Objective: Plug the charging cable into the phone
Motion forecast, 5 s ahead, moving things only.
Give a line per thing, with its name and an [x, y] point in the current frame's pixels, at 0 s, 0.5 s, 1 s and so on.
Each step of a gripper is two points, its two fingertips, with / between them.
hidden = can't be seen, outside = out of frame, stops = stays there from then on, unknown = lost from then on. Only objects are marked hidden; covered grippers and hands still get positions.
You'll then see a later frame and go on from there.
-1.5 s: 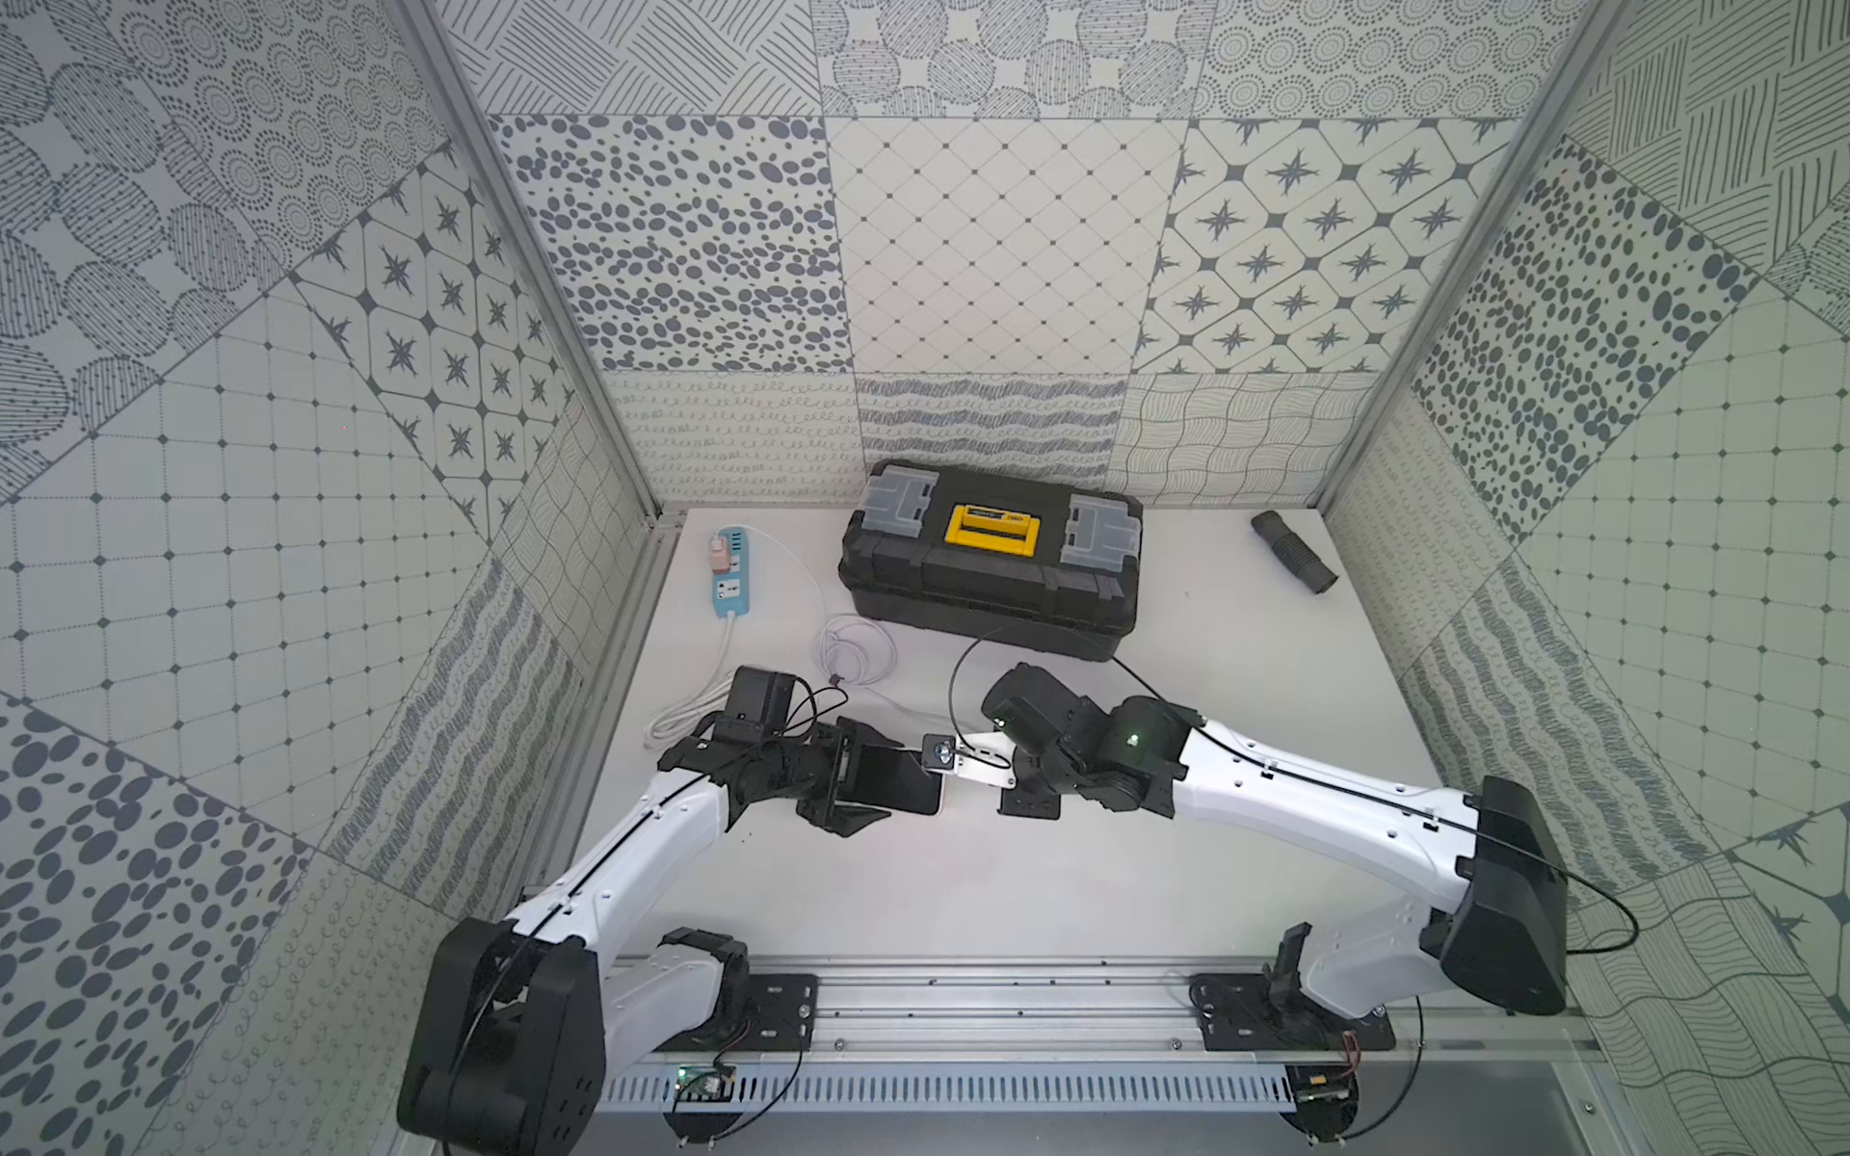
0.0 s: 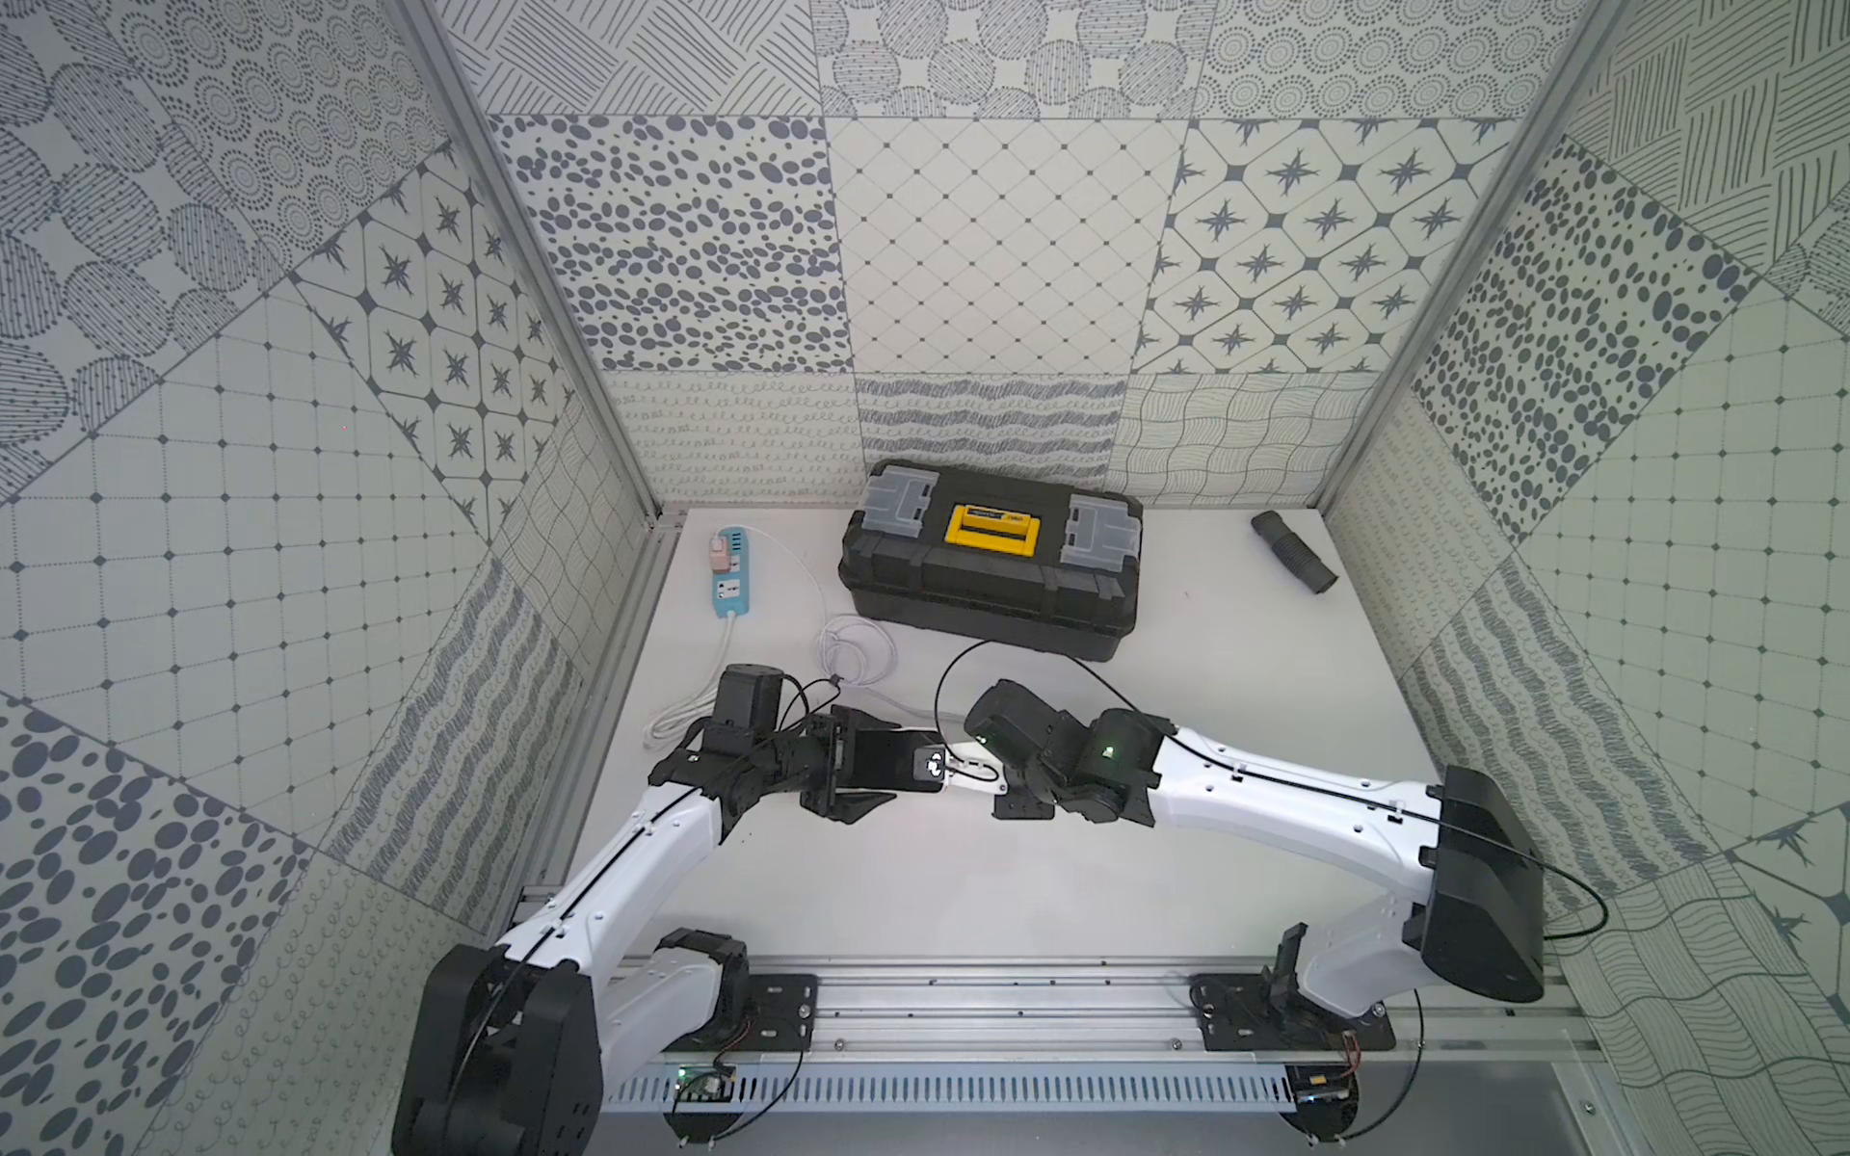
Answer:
robot's left gripper: [893, 791]/[897, 727] [892, 795]/[896, 730] [892, 793]/[896, 729] [893, 790]/[896, 726] [891, 793]/[896, 728] [889, 794]/[894, 729] [887, 791]/[893, 727] [889, 783]/[896, 720] [901, 742]/[901, 741] [896, 750]/[897, 741] [864, 781]/[888, 727]

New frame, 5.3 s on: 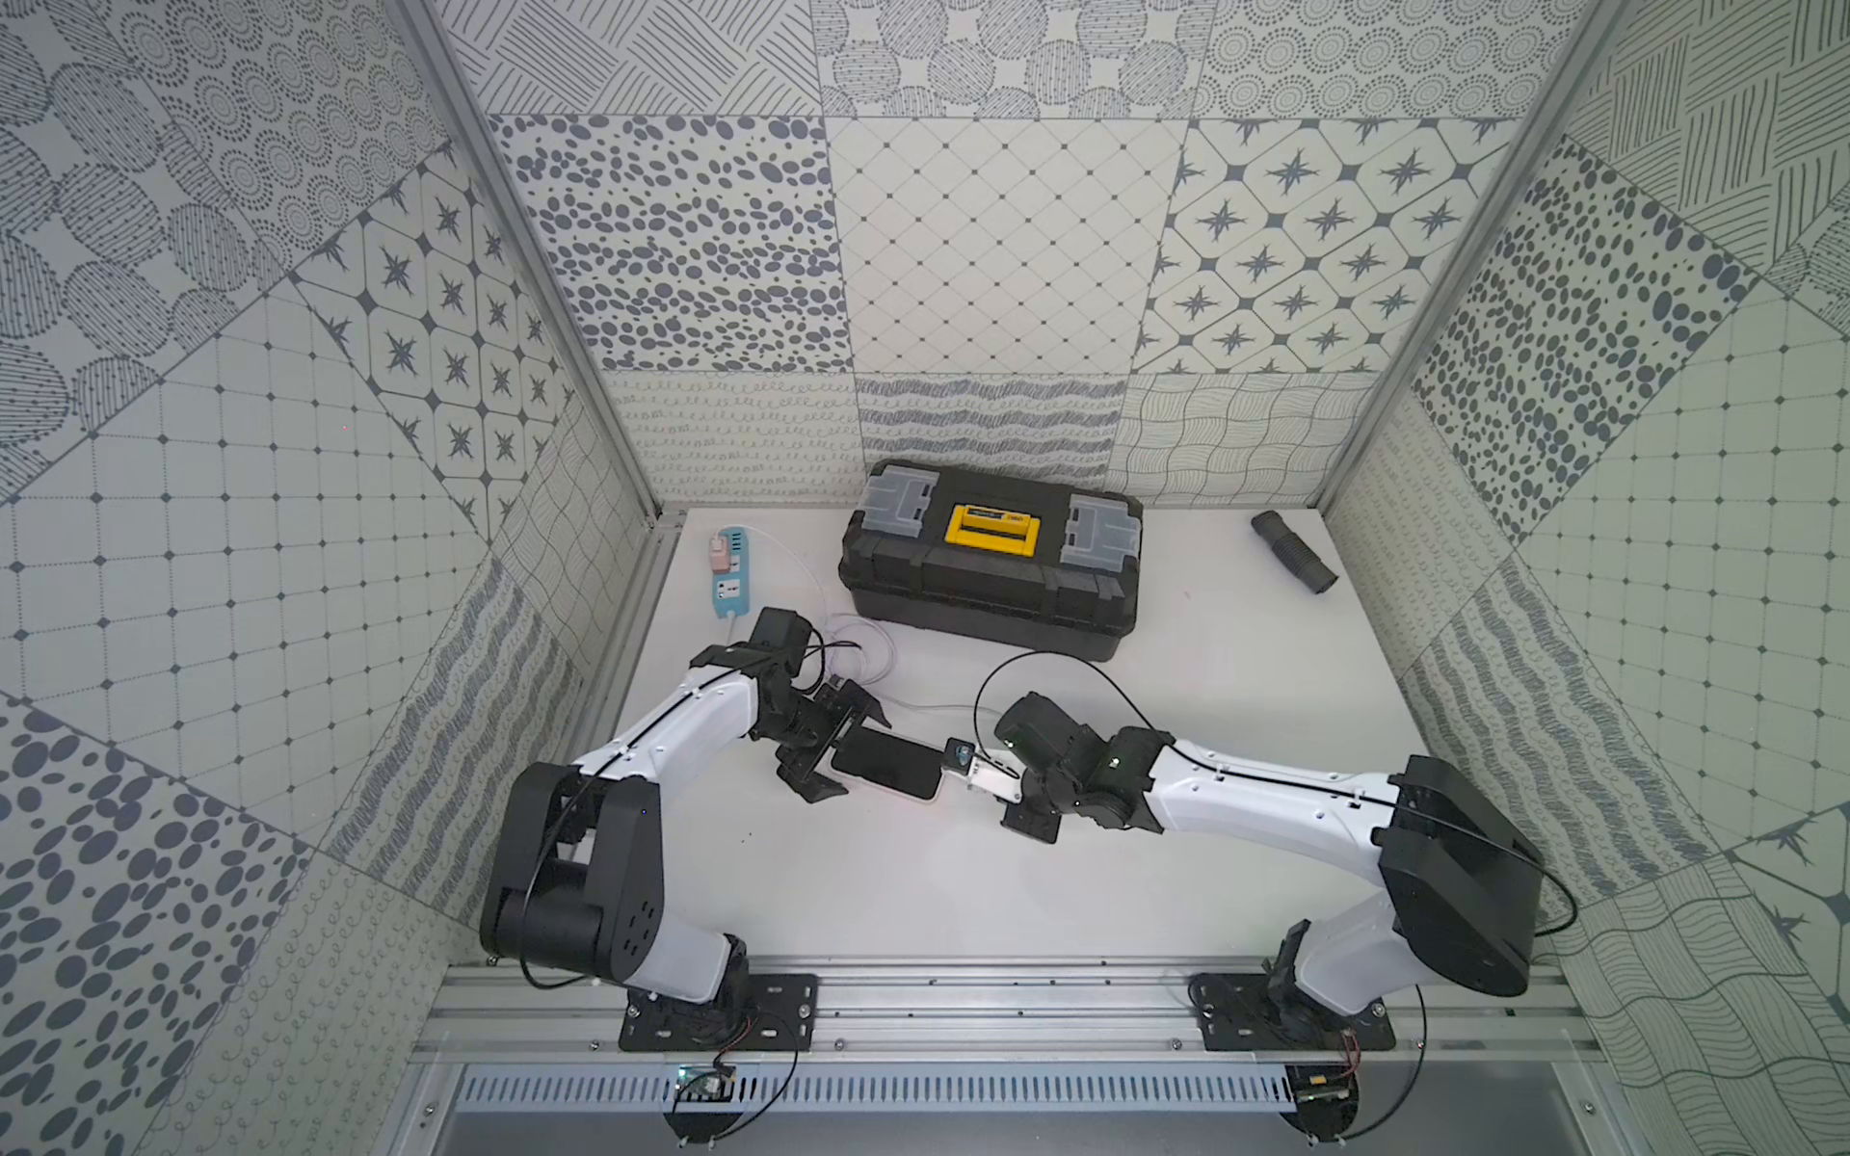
robot's left gripper: [846, 789]/[888, 727] [847, 805]/[891, 746] [873, 803]/[910, 743] [890, 809]/[921, 746] [893, 799]/[923, 735] [887, 786]/[917, 725] [869, 795]/[903, 736] [877, 803]/[906, 758] [880, 806]/[910, 761] [875, 796]/[908, 752] [883, 772]/[915, 726]

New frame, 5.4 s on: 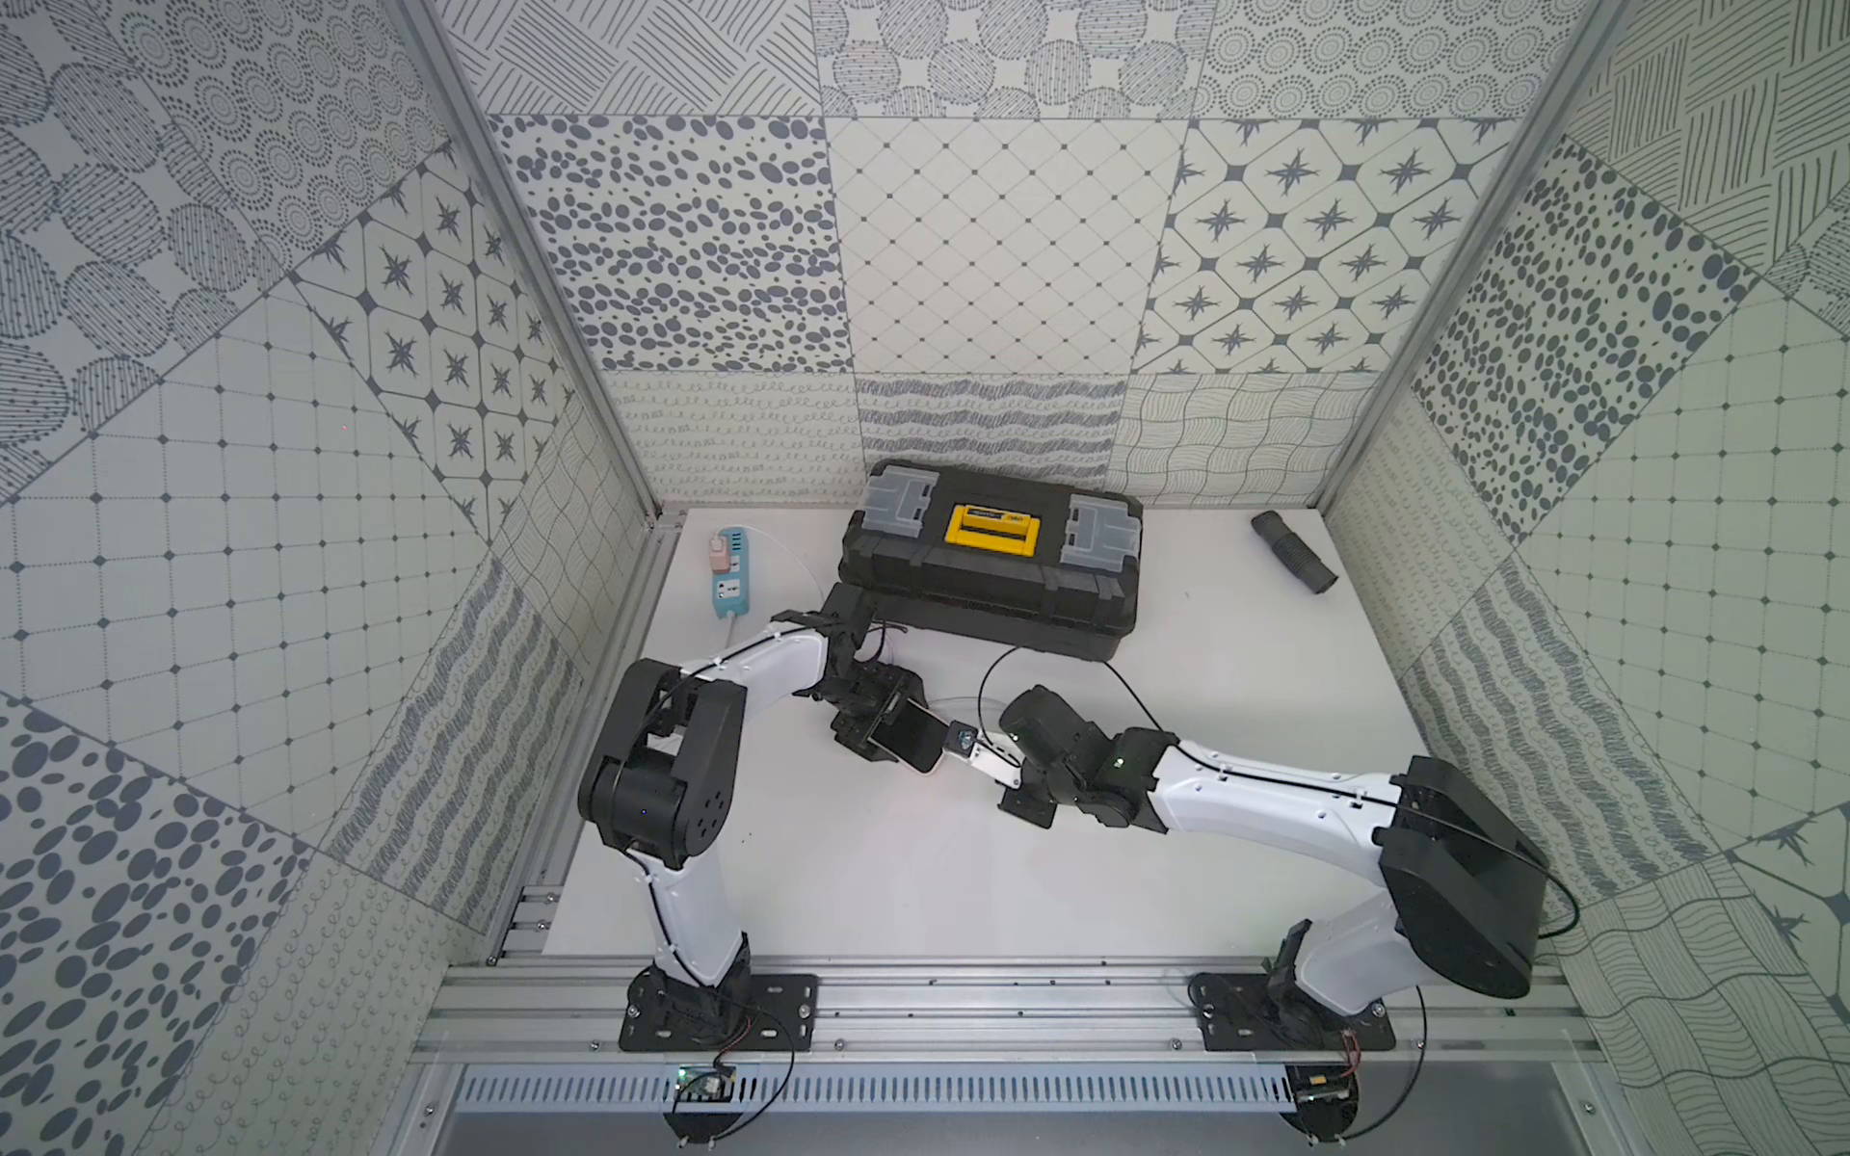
black smartphone: [899, 728] [914, 711] stops
robot's left gripper: [897, 758]/[926, 710] [914, 745]/[939, 695] [926, 731]/[946, 678] stops
robot's right gripper: [997, 771]/[999, 767] [999, 763]/[1001, 759] [1000, 752]/[1002, 747] [1014, 728]/[1016, 724] stops

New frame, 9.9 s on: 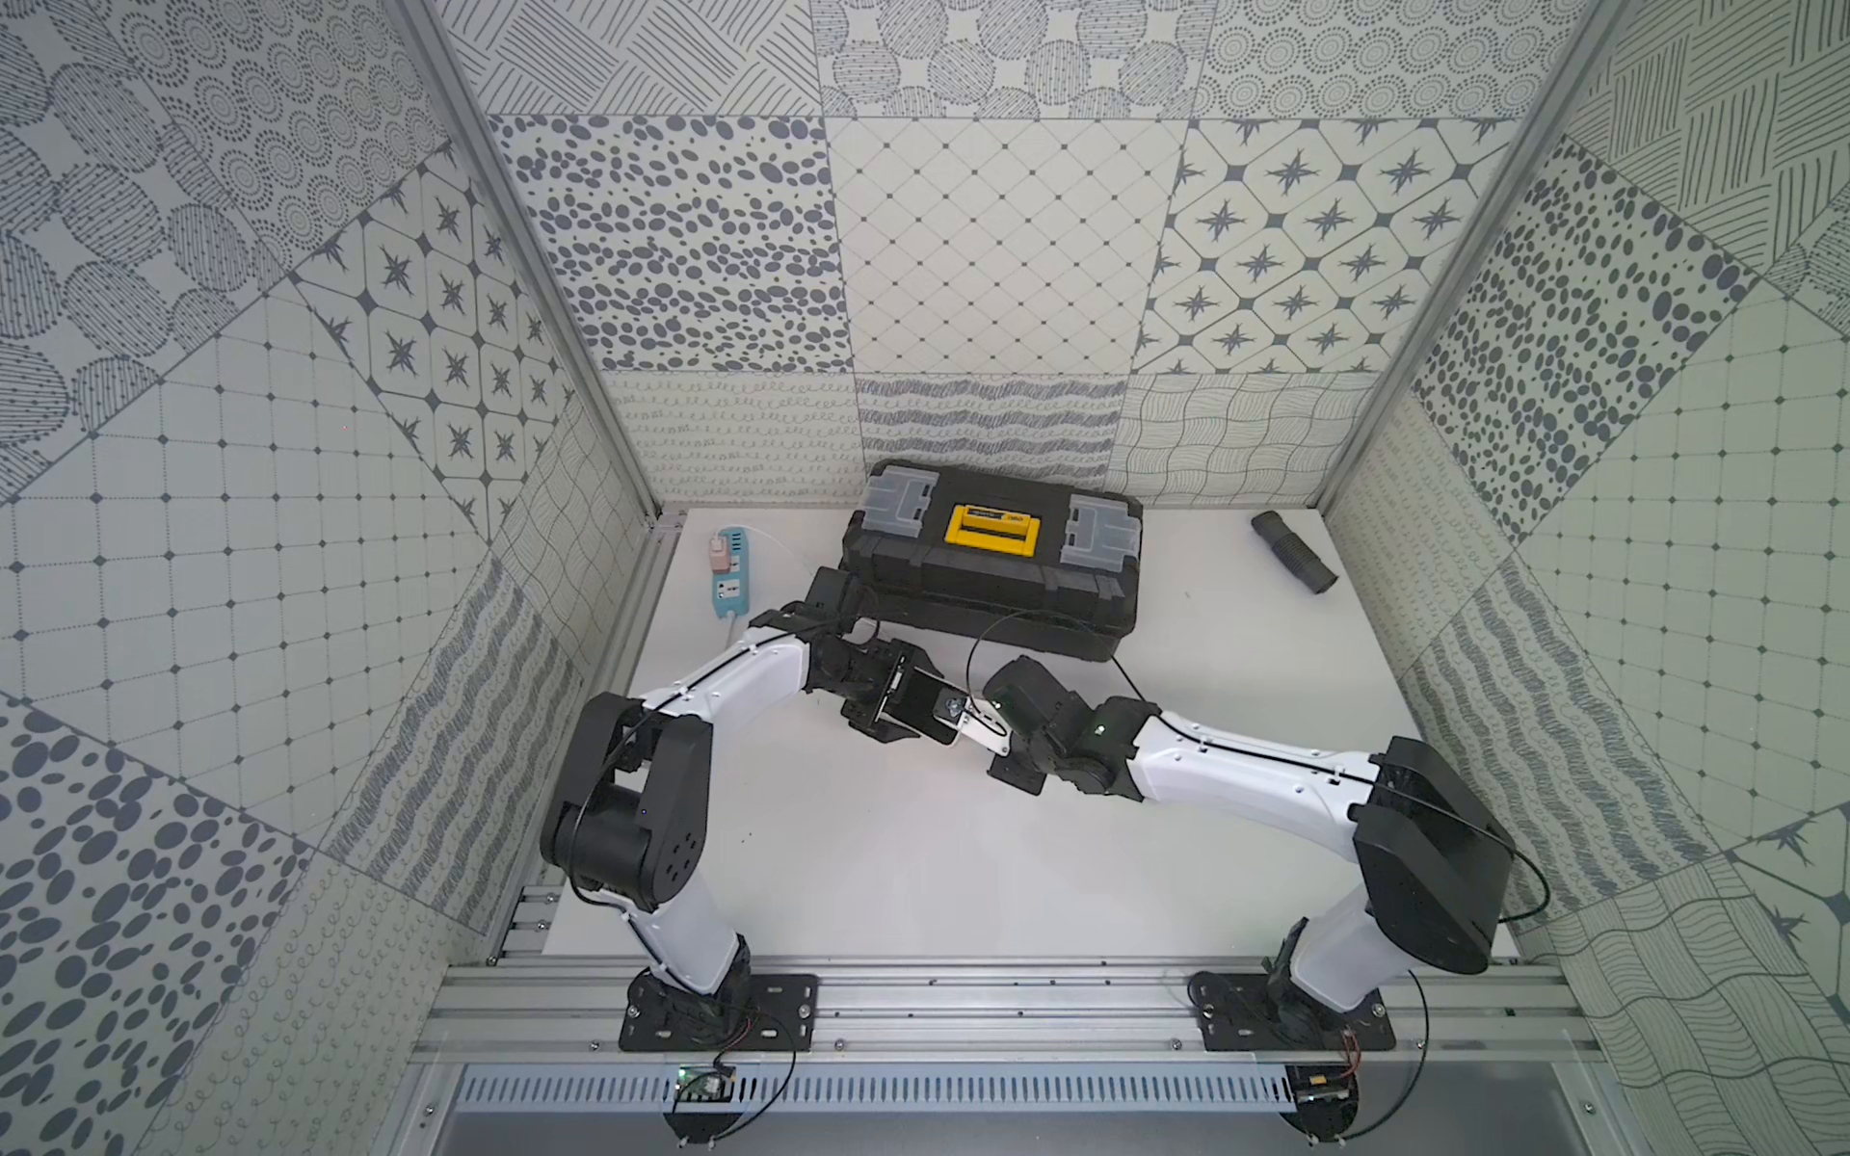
robot's right gripper: [993, 739]/[995, 735] [994, 739]/[995, 734] [999, 729]/[1000, 725] [1007, 730]/[1009, 726] [1010, 725]/[1012, 721] [1009, 715]/[1011, 711] [1005, 712]/[1007, 708] [999, 723]/[1010, 696] [1003, 705]/[1046, 641] [1032, 597]/[1097, 558] [1068, 577]/[1137, 558]

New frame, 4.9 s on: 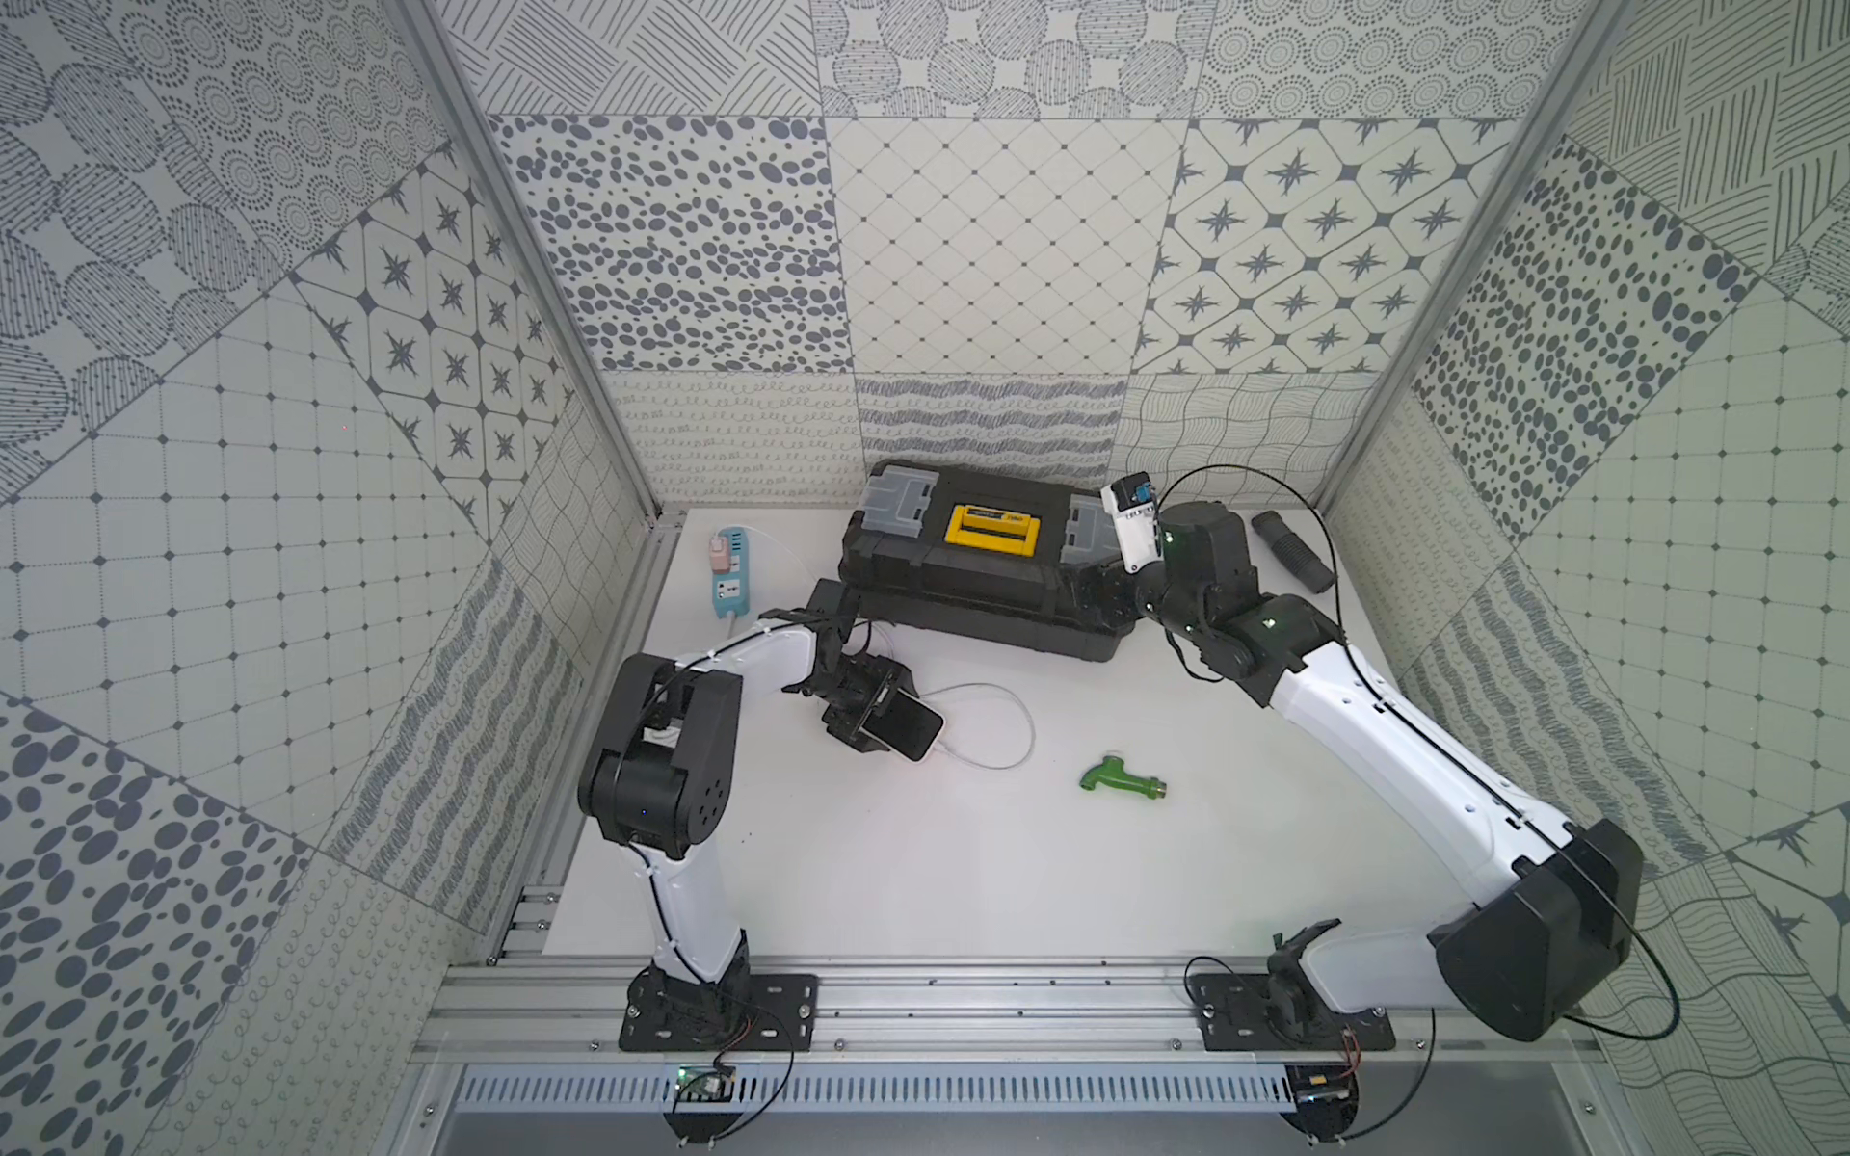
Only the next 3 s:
robot's left gripper: [890, 746]/[917, 699] [892, 756]/[924, 700] [857, 735]/[900, 678] [800, 714]/[864, 673] [746, 712]/[821, 697] [742, 702]/[811, 699] [765, 683]/[831, 688]
robot's right gripper: [1060, 573]/[1128, 550] [1100, 578]/[1170, 570] [1211, 566]/[1282, 588] [1221, 631]/[1290, 649] [1194, 660]/[1258, 668] stops

